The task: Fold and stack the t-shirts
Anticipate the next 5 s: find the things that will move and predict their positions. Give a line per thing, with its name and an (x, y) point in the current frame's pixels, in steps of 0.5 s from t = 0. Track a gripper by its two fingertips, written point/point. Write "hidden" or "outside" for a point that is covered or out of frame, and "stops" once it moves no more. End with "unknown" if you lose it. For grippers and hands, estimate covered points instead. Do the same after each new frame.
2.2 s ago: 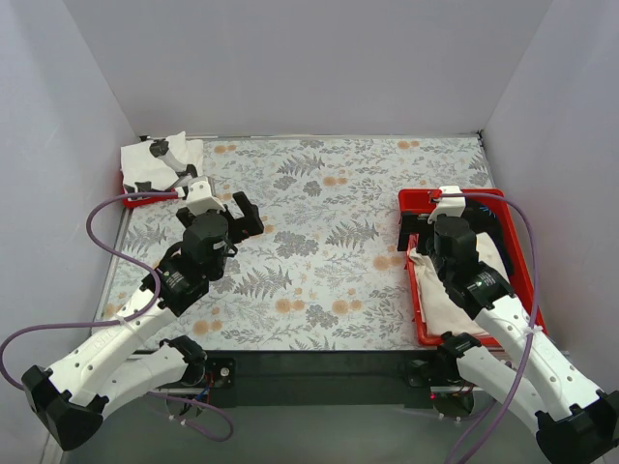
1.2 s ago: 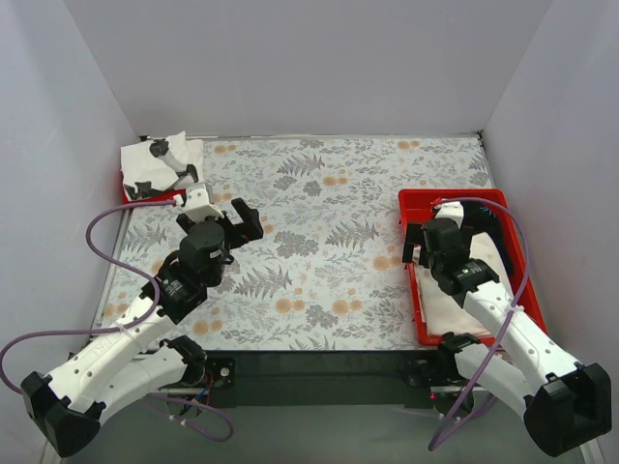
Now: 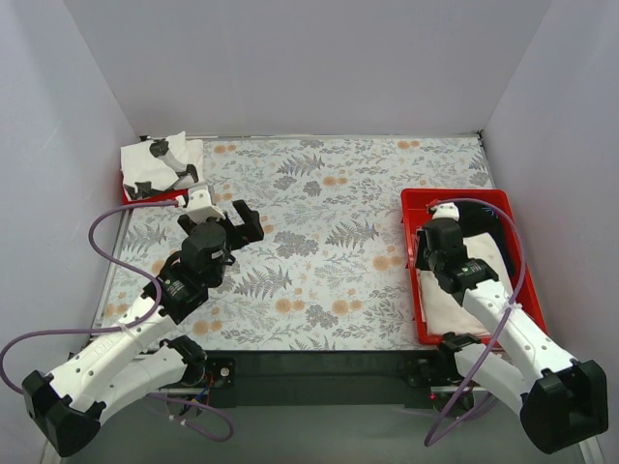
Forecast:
cream t-shirt: (463, 284) (371, 213) (298, 172) (302, 246) (302, 260) (298, 257) (298, 257) (303, 254) (329, 237) (349, 221) (353, 222)
robot's left gripper: (220, 220)/(257, 211) (220, 220)/(258, 211) (221, 219)/(258, 211) (220, 222)/(258, 213) (206, 233)/(241, 218) (180, 249)/(208, 225) (184, 246)/(211, 223) (184, 244)/(211, 220) (200, 244)/(227, 225) (278, 254)/(305, 250) (309, 254)/(337, 254)
robot's right gripper: (420, 252)/(423, 252) (385, 153)/(389, 153) (313, 114)/(316, 112) (341, 208)/(362, 200) (283, 284)/(297, 269) (259, 313)/(270, 297) (261, 303)/(272, 288) (275, 288)/(276, 285) (328, 172)/(331, 171) (337, 174)/(340, 172) (337, 179)/(340, 178)

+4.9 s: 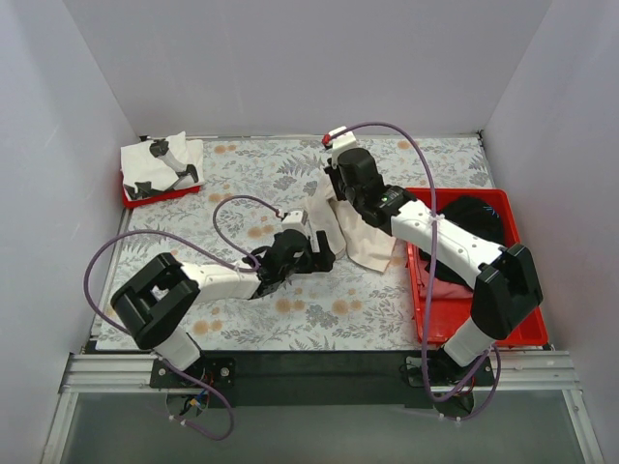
cream t-shirt: (352, 221) (355, 225) (338, 216) (321, 208) (309, 231) (309, 230) (308, 231) (308, 232) (308, 233) (289, 232) (273, 235)
robot's left gripper: (306, 256)/(334, 256) (313, 248)/(326, 248) (289, 227)/(292, 227) (218, 150)/(221, 149) (186, 189)/(212, 173) (282, 215)/(310, 222) (317, 228)/(347, 240) (329, 222)/(333, 224) (311, 214)/(315, 214) (227, 196)/(231, 195) (175, 210)/(178, 208)
robot's right gripper: (337, 178)/(340, 176) (340, 182)/(343, 181) (362, 172)/(365, 170) (409, 137)/(413, 136) (376, 200)/(379, 198) (342, 212)/(345, 211) (327, 205)/(330, 204) (326, 206)/(329, 205) (320, 208)/(335, 201) (332, 225)/(358, 215) (342, 246)/(366, 239)

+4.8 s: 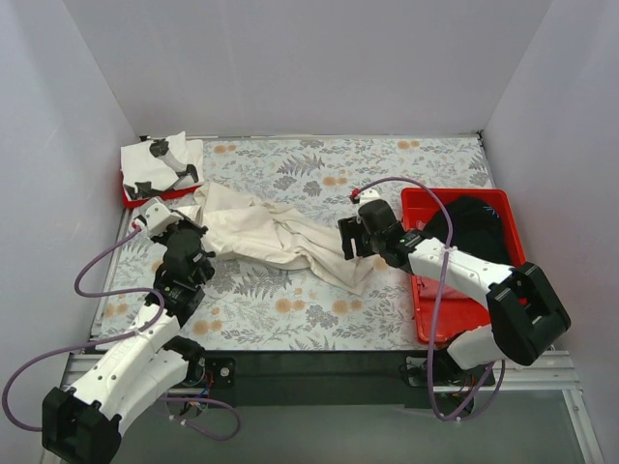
cream t-shirt: (273, 235) (273, 235) (273, 235) (273, 235) (276, 230) (289, 210) (292, 206) (294, 220) (291, 163) (289, 103) (290, 150)
robot's left gripper: (176, 211)/(179, 209) (180, 213)/(183, 211) (181, 214)/(184, 211) (181, 214)/(184, 211) (174, 208)/(177, 206) (143, 133)/(147, 130) (84, 86)/(88, 83) (152, 69)/(157, 67) (196, 59)/(199, 59) (169, 51)/(173, 51) (229, 232)/(231, 232)
robot's right gripper: (343, 247)/(366, 240) (351, 282)/(369, 274) (355, 293)/(366, 288) (352, 288)/(357, 286) (364, 261)/(367, 260) (393, 147)/(397, 146) (469, 92)/(475, 90) (416, 104)/(420, 102) (384, 78)/(387, 76) (415, 73)/(419, 72) (393, 223)/(395, 222)

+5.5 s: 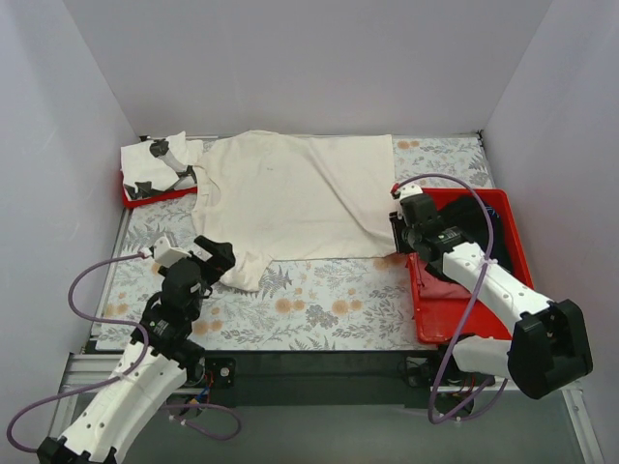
robot's left gripper: (204, 262)/(229, 243) (202, 266)/(231, 246) (221, 284)/(243, 268) (239, 295)/(259, 281) (241, 292)/(257, 283) (244, 289)/(247, 288) (237, 291)/(243, 288) (237, 292)/(241, 289) (227, 281)/(230, 279) (195, 269)/(198, 266) (192, 274)/(195, 271)
robot's right gripper: (398, 241)/(407, 238) (366, 239)/(380, 233) (340, 253)/(353, 246) (338, 255)/(351, 247) (339, 256)/(351, 248) (339, 255)/(352, 248) (343, 262)/(356, 254) (345, 263)/(358, 256) (353, 267)/(368, 260) (360, 267)/(375, 261) (377, 260)/(394, 256)

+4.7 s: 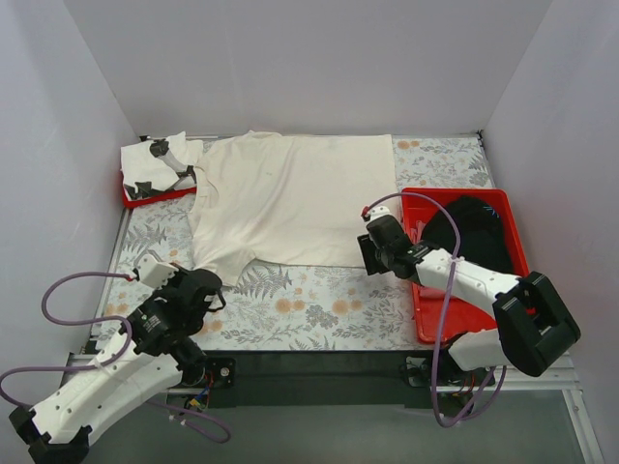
cream t-shirt: (292, 204) (292, 204) (292, 204) (294, 210) (296, 217) (297, 221) (298, 220) (301, 222) (299, 232) stops
robot's left gripper: (193, 273)/(196, 270) (194, 276)/(196, 273) (196, 276)/(198, 274) (197, 277)/(199, 275) (203, 274)/(205, 272) (207, 273)/(210, 271) (220, 262)/(223, 261) (233, 270)/(236, 269) (218, 277)/(221, 275) (228, 289)/(231, 287) (235, 269)/(238, 268)
robot's right gripper: (369, 263)/(385, 257) (381, 265)/(397, 260) (381, 263)/(397, 259) (380, 271)/(383, 270) (384, 287)/(387, 286) (386, 293)/(388, 292) (373, 275)/(375, 274) (371, 283)/(374, 282) (373, 302)/(375, 300) (372, 296)/(374, 294) (376, 276)/(378, 275)

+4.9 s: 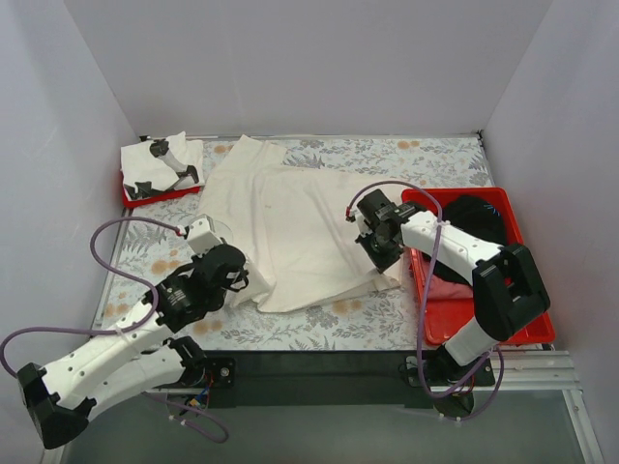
cream t-shirt: (296, 230) (297, 224) (298, 218) (297, 217) (297, 217) (297, 217) (297, 217) (297, 217) (296, 216) (293, 216) (289, 218)
robot's left gripper: (236, 257)/(239, 256) (232, 232)/(235, 230) (229, 204)/(232, 203) (229, 196)/(231, 195) (207, 200)/(236, 185) (201, 260)/(226, 242) (200, 275)/(215, 262) (199, 277)/(210, 268) (201, 274)/(204, 272) (180, 256)/(182, 254) (164, 262)/(167, 260)
robot's right gripper: (378, 271)/(380, 269) (382, 259)/(384, 258) (380, 244)/(383, 243) (381, 238)/(384, 237) (378, 235)/(388, 230) (359, 216)/(379, 207) (359, 226)/(379, 216) (359, 223)/(379, 213) stops

